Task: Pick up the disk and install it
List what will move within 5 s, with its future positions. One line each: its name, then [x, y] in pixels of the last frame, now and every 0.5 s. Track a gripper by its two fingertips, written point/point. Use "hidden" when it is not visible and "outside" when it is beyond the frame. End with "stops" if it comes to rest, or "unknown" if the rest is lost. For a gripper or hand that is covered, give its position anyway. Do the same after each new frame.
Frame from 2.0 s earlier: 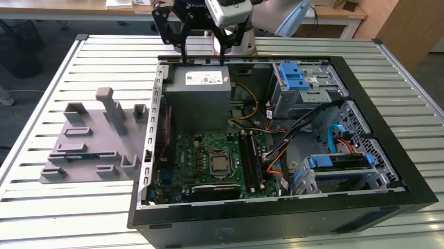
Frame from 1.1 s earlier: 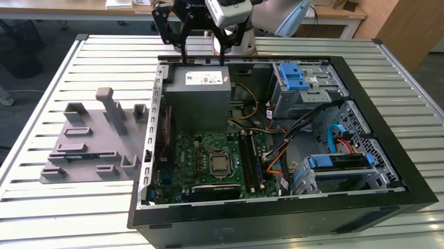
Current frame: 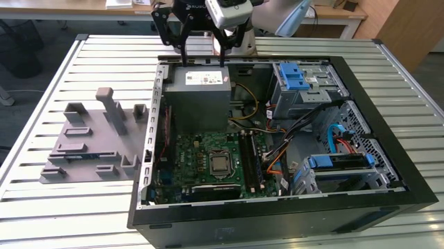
gripper: [222, 66]/[189, 65] [222, 69]/[189, 69] [227, 70]/[194, 71] [239, 70]/[206, 71] [249, 71]/[221, 72] [253, 73]/[234, 74] [252, 76]/[243, 76] [253, 76]/[247, 77] [253, 77]/[247, 78] [254, 82]/[248, 82] [255, 85]/[249, 86]

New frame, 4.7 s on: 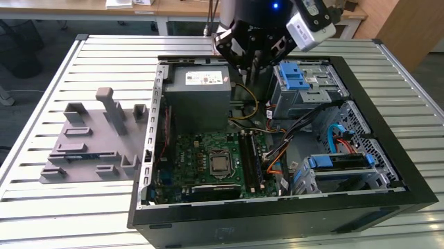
gripper: [254, 83]/[248, 84] [258, 86]/[252, 87] [270, 87]/[265, 87] [283, 87]/[277, 87] [295, 87]/[289, 87] [307, 87]/[301, 87] [313, 88]/[307, 88] [314, 92]/[309, 92] [318, 100]/[312, 101] [320, 107]/[314, 108] [319, 108]/[313, 109]

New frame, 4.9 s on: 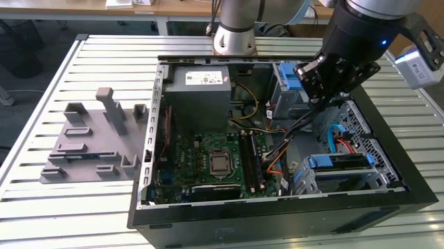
gripper: [319, 107]/[314, 109] [318, 108]/[313, 109] [318, 108]/[313, 109] [320, 104]/[315, 106] [321, 103]/[315, 105] [321, 103]/[315, 105] [320, 103]/[315, 105] [325, 103]/[321, 106] [331, 107]/[327, 110] [335, 113]/[330, 115] [334, 112]/[331, 115]

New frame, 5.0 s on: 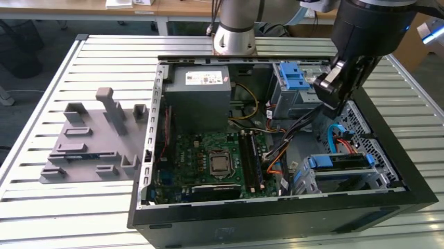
gripper: [334, 112]/[331, 115] [333, 114]/[330, 117] [332, 115]/[329, 118] [334, 115]/[331, 118] [340, 115]/[338, 118] [346, 115]/[343, 118] [347, 115]/[344, 118] [347, 115]/[346, 119] [351, 119]/[350, 123] [353, 120]/[352, 124] [353, 121]/[353, 125]

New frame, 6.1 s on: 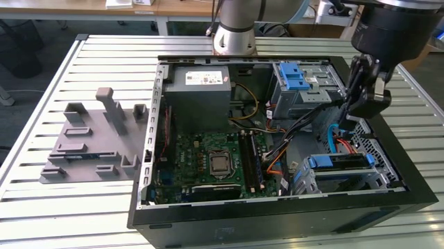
gripper: [345, 124]/[346, 128] [343, 123]/[344, 129] [343, 122]/[345, 131] [345, 122]/[348, 132] [343, 124]/[346, 133] [345, 124]/[349, 134] stops

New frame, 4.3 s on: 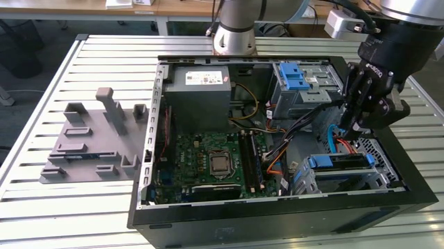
gripper: [346, 128]/[351, 138] [347, 131]/[349, 135] [348, 131]/[350, 135] [348, 131]/[351, 135] [348, 130]/[353, 137] [350, 133]/[352, 136] [350, 134]/[352, 137] [351, 135]/[353, 137] [348, 134]/[350, 137] [349, 140]/[351, 143] [349, 142]/[351, 145]

